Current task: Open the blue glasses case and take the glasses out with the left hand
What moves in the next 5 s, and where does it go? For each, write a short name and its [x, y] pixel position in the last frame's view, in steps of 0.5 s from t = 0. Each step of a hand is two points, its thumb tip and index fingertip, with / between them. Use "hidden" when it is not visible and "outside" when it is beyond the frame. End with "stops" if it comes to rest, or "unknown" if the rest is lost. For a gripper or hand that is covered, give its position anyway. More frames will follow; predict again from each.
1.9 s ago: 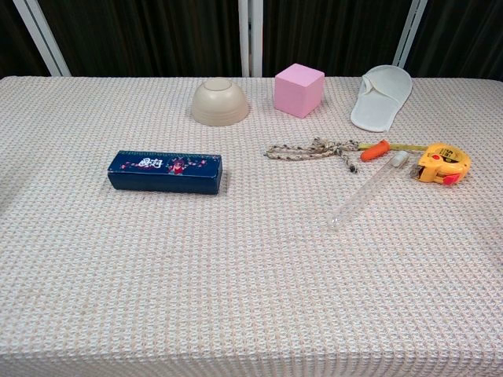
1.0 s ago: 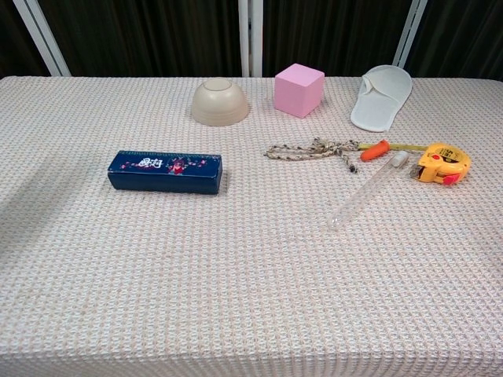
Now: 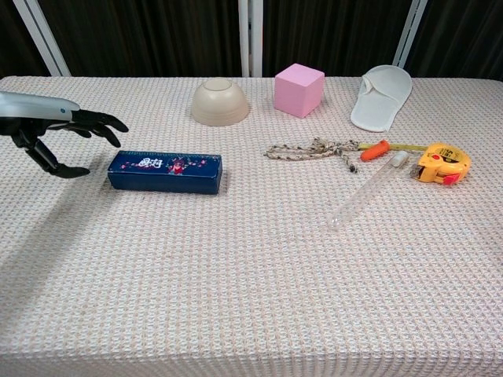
blue glasses case: [165, 172] [171, 176] [173, 180] [173, 180] [173, 180] [173, 180] [174, 180] [173, 177] [174, 178] [178, 177] [169, 172]
left robot hand: [89, 171]/[119, 146] [103, 184]/[129, 159] [101, 188]/[133, 164] [130, 182]/[154, 141] [153, 185]/[172, 148] [147, 188]/[167, 154] [149, 190]/[167, 159] [148, 182]/[157, 160] [147, 178]/[155, 161] [149, 163]/[154, 154] [138, 151]/[151, 149]

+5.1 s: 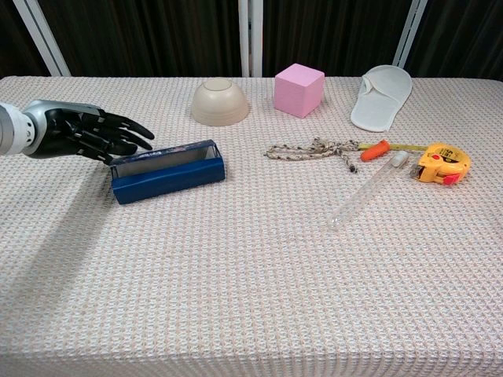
blue glasses case: [167, 171] [167, 163] [167, 163] [168, 164] [168, 165] [163, 164] [140, 160] [118, 159] [105, 171] [100, 183] [100, 188]
black wire-frame glasses: hidden hidden hidden hidden hidden hidden hidden [138, 150] [116, 153] [105, 162] [103, 167]
left robot hand: [136, 148]/[151, 148] [138, 115]/[141, 97] [149, 152]/[173, 119] [144, 173]/[165, 151] [180, 194]/[206, 166] [191, 189]/[213, 164] [174, 161]/[188, 140] [146, 142]/[153, 126] [114, 143]/[115, 134] [104, 149]/[99, 143] [106, 153]/[111, 139]

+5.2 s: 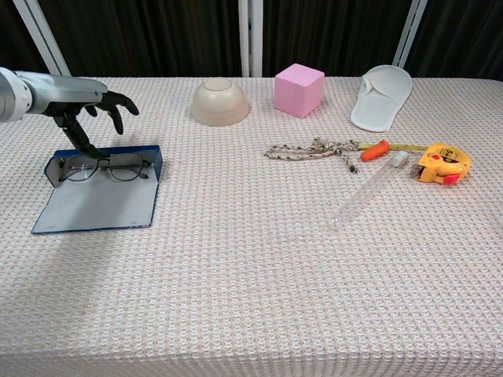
blue glasses case: [101, 188] [101, 188] [101, 188] [100, 189] [100, 186] [111, 168] [127, 147] [129, 153] [134, 161] stops
black wire-frame glasses: [104, 167] [104, 167] [104, 167] [103, 168] [106, 163] [115, 145] [114, 150] [99, 190] stops
left robot hand: [109, 155]/[121, 134] [120, 156]/[125, 139] [117, 155]/[117, 147] [111, 157]/[110, 150] [111, 153]/[115, 146] [119, 132]/[124, 125] [129, 110]/[133, 101] [128, 120]/[134, 97] [124, 138]/[135, 83] [106, 139]/[133, 83] [75, 187]/[105, 148]

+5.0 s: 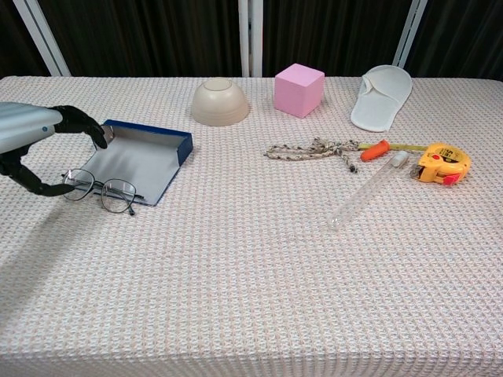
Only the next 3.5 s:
black wire-frame glasses: [100, 191] [100, 191] [97, 193] [97, 190] [84, 186] [67, 211] [77, 229] [79, 230]
left robot hand: [75, 187]/[105, 148] [88, 200]/[112, 173] [97, 200]/[106, 189] [95, 195]/[97, 188] [83, 191]/[85, 184] [67, 216]/[67, 209] [71, 240]/[99, 189] outside

